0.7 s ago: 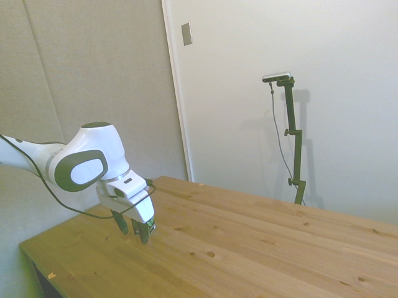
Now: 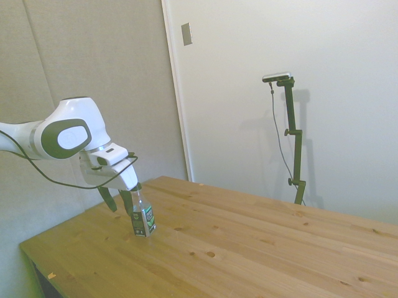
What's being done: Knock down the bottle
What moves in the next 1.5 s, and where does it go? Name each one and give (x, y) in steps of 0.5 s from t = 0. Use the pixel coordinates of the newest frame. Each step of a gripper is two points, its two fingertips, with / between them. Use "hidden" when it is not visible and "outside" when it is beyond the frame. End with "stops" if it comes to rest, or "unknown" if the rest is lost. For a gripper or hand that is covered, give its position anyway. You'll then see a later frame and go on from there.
gripper: (131, 213)/(114, 209) (133, 198)/(124, 197) (135, 194)/(134, 194) (141, 188)/(141, 188)

